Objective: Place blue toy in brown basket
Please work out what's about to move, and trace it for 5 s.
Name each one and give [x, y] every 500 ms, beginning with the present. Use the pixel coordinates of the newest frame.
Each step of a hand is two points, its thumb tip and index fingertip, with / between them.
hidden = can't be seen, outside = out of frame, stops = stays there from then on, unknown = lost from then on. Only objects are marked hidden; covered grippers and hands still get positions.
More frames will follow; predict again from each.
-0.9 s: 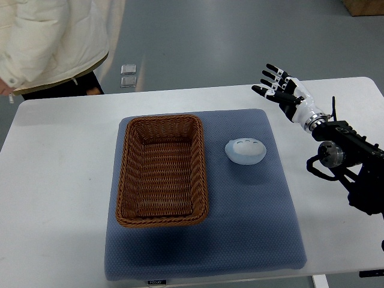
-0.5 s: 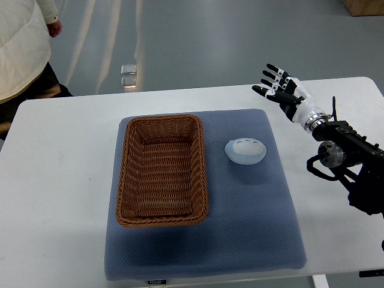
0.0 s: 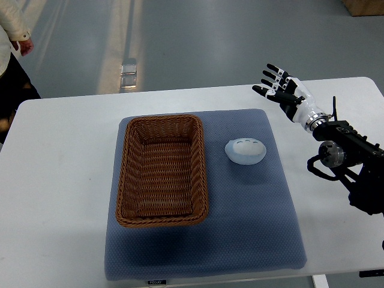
blue plush toy: [245, 151] [245, 151] [245, 151] [245, 151] [245, 151] [245, 151] [245, 145] [244, 135] [227, 127] [188, 136] [161, 154]
robot hand: [253, 88]/[268, 65] [247, 94]/[258, 65] [241, 100]/[249, 65] [240, 122]/[238, 82] [246, 156]/[228, 114] [249, 164]/[229, 125] [246, 157]/[231, 124] [240, 144]/[230, 120] [221, 134]/[214, 116] [182, 146]/[173, 126] [160, 166]/[140, 139]

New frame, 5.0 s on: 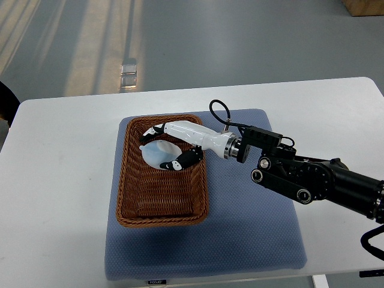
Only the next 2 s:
blue plush toy: [161, 154] [158, 189] [157, 194] stops
robot hand: [160, 166]/[140, 139] [170, 140]/[155, 105] [212, 103]/[216, 69] [237, 101]/[251, 70] [238, 100]/[254, 69]

